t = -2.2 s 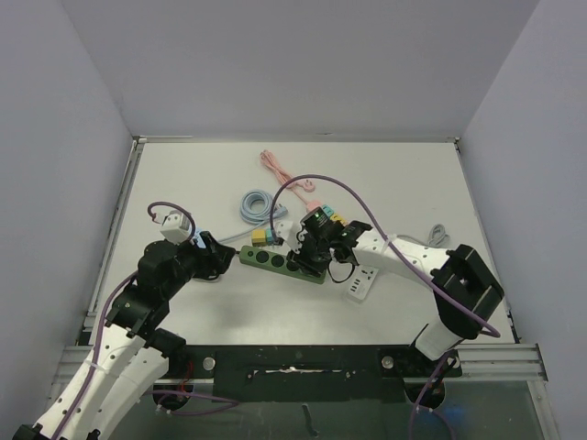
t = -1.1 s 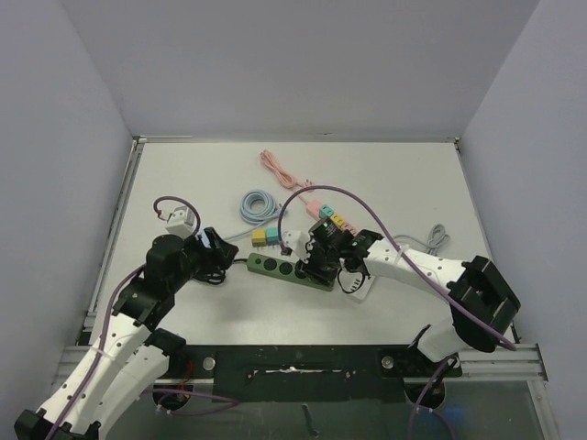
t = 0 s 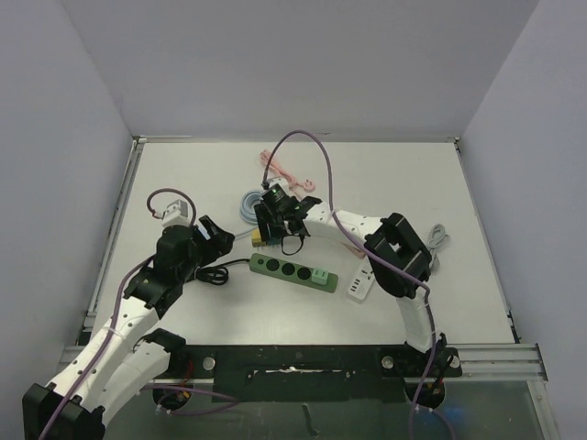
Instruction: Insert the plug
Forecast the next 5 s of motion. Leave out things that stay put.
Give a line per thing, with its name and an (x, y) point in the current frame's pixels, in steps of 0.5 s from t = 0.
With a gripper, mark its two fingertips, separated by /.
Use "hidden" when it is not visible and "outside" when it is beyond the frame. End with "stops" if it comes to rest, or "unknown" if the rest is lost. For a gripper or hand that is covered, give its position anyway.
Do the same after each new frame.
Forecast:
teal plug: (272, 236) hidden hidden hidden (277, 247) (280, 249) (279, 247) (276, 242) hidden (304, 272) (304, 272)
robot's left gripper: (214, 244)/(232, 236) (215, 244)/(233, 236) (216, 245)/(234, 236) (235, 233)/(251, 228) (265, 244)/(276, 241) (275, 252)/(280, 250) (282, 254)/(285, 254) (275, 245)/(277, 250) (293, 266)/(292, 272) (301, 268)/(299, 273) (305, 267)/(303, 272)
robot's right gripper: (265, 234)/(284, 230) (269, 236)/(286, 233) (273, 236)/(284, 233) (272, 238)/(281, 230) (271, 257)/(275, 245) (271, 261)/(274, 248) (273, 265)/(280, 245) (301, 251)/(318, 240) (342, 226)/(359, 232) stops

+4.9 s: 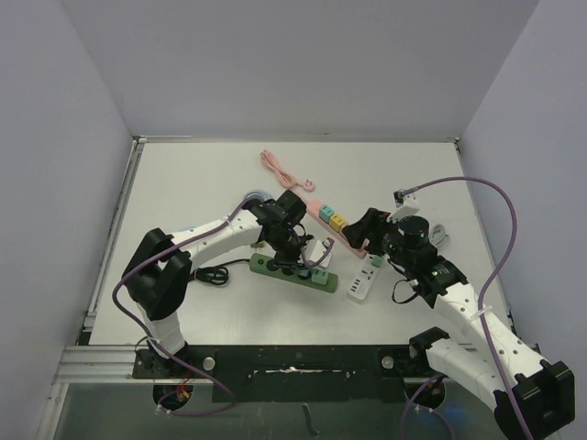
robot's left gripper: (304, 267)/(302, 272) (305, 267)/(302, 272) (305, 270)/(302, 275) (305, 269)/(302, 274) (305, 268)/(303, 273) (306, 270)/(304, 274) (305, 274)/(303, 279) (306, 273)/(304, 278) (306, 276)/(304, 281) (311, 265)/(301, 288) (303, 236)/(299, 265)

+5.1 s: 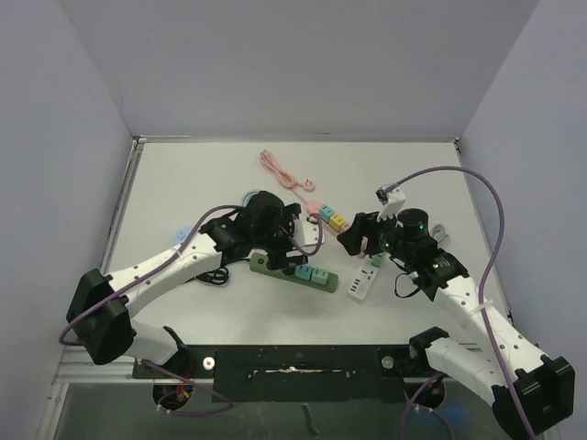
robot's left gripper: (294, 228)/(298, 257) (214, 205)/(242, 206) (211, 224)/(236, 221) (209, 225)/(234, 220) (202, 224)/(227, 217) (210, 229)/(234, 222) (240, 235)/(265, 231) (248, 234)/(269, 232) (254, 238)/(265, 238) (291, 221)/(301, 227) (308, 234)/(313, 246)
robot's right gripper: (338, 237)/(357, 232) (298, 269)/(311, 253) (301, 278)/(306, 268) (301, 276)/(304, 270) (302, 279)/(306, 273) (295, 269)/(305, 257) (294, 260)/(311, 248) (304, 261)/(322, 251) (305, 257)/(322, 248) (325, 234)/(344, 233) (312, 245)/(327, 243)

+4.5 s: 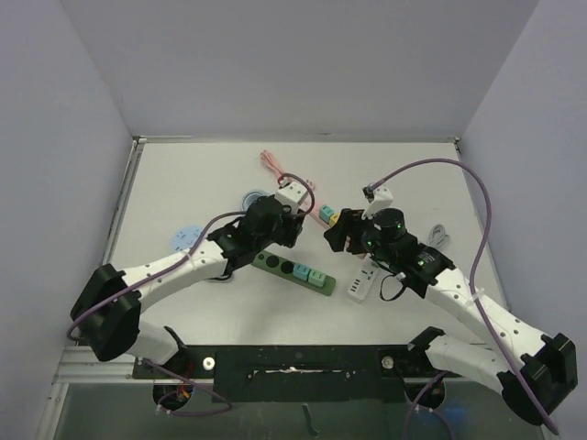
yellow plug: hidden hidden (309, 236) hidden hidden (301, 237) (290, 239) hidden hidden (286, 264) (286, 265)
robot's left gripper: (291, 221)/(301, 227) (308, 234)/(313, 246) (313, 232)/(316, 245) (311, 237)/(314, 249) (309, 235)/(314, 251) (247, 210)/(271, 219) (174, 216)/(201, 214) (174, 218)/(200, 215) stops
robot's right gripper: (325, 234)/(344, 233) (312, 245)/(327, 243) (309, 241)/(319, 241) (307, 242)/(313, 242) (302, 244)/(307, 244) (301, 233)/(306, 229) (280, 248)/(284, 243) (279, 259)/(283, 253) (279, 264)/(283, 259) stops

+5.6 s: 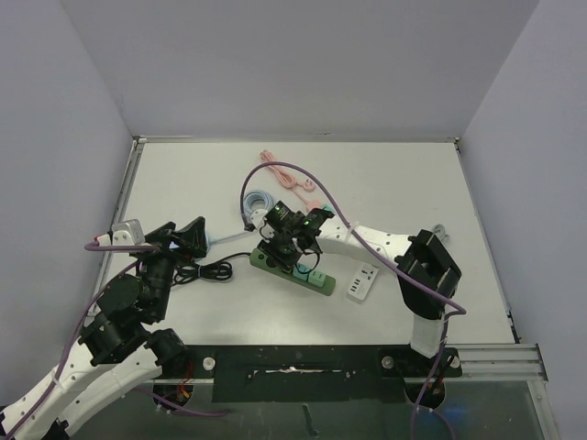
robot's left gripper: (176, 221)/(202, 217) (177, 221)/(202, 217) (177, 221)/(202, 217) (176, 221)/(202, 217) (176, 221)/(202, 217) (176, 221)/(202, 217) (177, 221)/(203, 217) (176, 221)/(202, 217) (176, 221)/(202, 216) (193, 224)/(219, 221) (232, 258)/(253, 253)

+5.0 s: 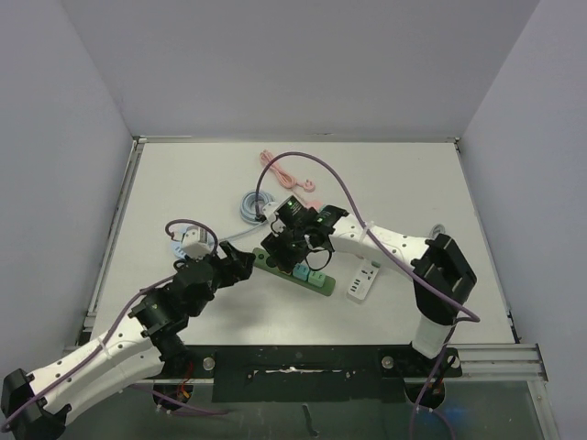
robot's left gripper: (233, 260)/(253, 255) (242, 271)/(256, 265) (241, 274)/(255, 267) (236, 277)/(249, 269) (233, 274)/(245, 266) (230, 276)/(243, 269) (231, 278)/(244, 270) (226, 275)/(239, 267) (224, 271)/(237, 262) (222, 262)/(237, 254) (222, 258)/(238, 249)
robot's right gripper: (280, 268)/(290, 257) (285, 269)/(290, 264) (285, 270)/(290, 264) (285, 271)/(290, 265) (284, 271)/(289, 265) (275, 267)/(283, 257) (283, 267)/(287, 263) (283, 272)/(287, 268) (279, 266)/(291, 256) (290, 234)/(307, 229) (319, 252)/(336, 248)

